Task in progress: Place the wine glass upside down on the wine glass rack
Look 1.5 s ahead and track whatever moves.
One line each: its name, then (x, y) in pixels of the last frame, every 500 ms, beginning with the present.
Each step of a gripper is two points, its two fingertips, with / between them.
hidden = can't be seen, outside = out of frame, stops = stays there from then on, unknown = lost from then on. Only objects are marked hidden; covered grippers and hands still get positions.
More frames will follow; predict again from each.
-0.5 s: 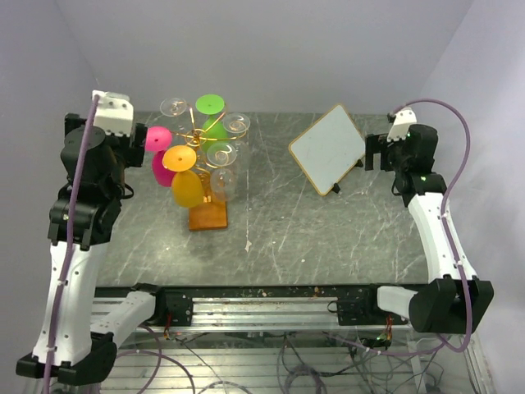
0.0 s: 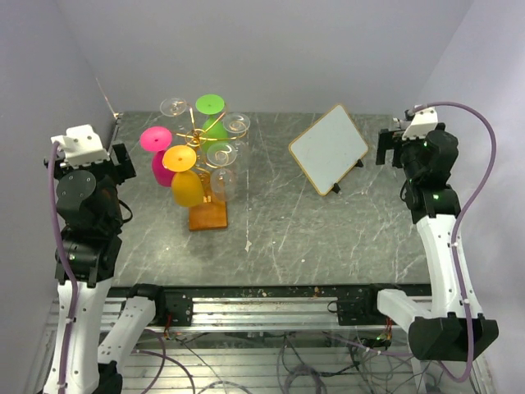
robot's left gripper: (74, 155)/(114, 146) (77, 149)/(118, 142) (84, 150)/(124, 146) (83, 156)/(123, 151)
robot's right gripper: (381, 142)/(418, 139) (385, 148)/(423, 144) (387, 158)/(425, 154) (390, 160)/(428, 157)

